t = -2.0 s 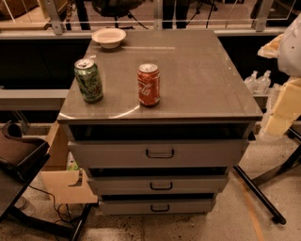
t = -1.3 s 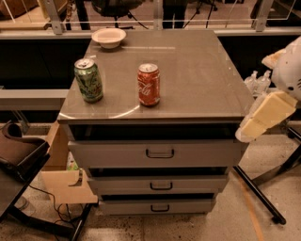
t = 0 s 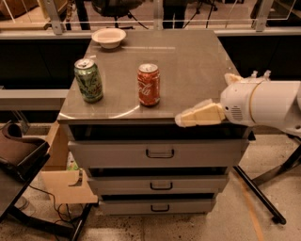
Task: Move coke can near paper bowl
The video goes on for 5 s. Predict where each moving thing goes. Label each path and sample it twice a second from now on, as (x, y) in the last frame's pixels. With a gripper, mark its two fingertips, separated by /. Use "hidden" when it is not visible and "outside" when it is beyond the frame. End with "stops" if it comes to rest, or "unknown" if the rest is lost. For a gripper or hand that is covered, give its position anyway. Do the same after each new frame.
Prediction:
robot gripper: (177, 120)/(226, 76) (174, 108)/(228, 64) (171, 96)/(230, 52) (163, 97)/(218, 58) (155, 98)/(206, 63) (149, 98)/(198, 65) (143, 95)/(188, 64) (138, 91)/(178, 63) (132, 87)/(168, 62) (133, 78)/(155, 63) (135, 77)/(152, 64)

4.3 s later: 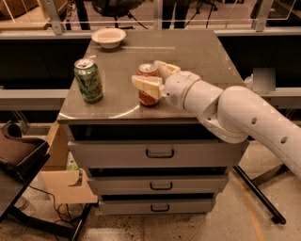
red coke can: (149, 85) (147, 85) (146, 86) (145, 86) (143, 86) (143, 86) (143, 86) (143, 87) (143, 87) (141, 87) (139, 88)
robot gripper: (133, 79)/(156, 63) (134, 77)/(153, 63) (134, 76)/(151, 63) (133, 77)/(150, 63) (131, 77)/(149, 64) (123, 89)/(162, 59) (120, 93)/(167, 58) (119, 95)/(167, 59) (118, 97)/(166, 63) (121, 91)/(156, 66) (125, 84)/(146, 69)

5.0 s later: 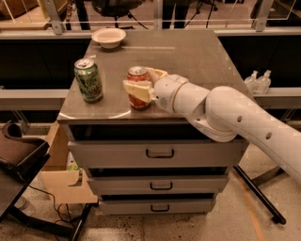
red coke can: (139, 88) (139, 87) (138, 87) (143, 73) (145, 49) (147, 34) (150, 37) (150, 35) (148, 31) (145, 30) (142, 33)
robot gripper: (125, 84)/(146, 69) (125, 83)/(145, 69) (125, 83)/(145, 69) (129, 68)/(150, 55) (131, 43)/(152, 32) (134, 28)/(153, 19) (138, 30)/(154, 23) (140, 28)/(155, 22) (139, 25)/(153, 19) (136, 24)/(150, 18) (132, 27)/(147, 21)

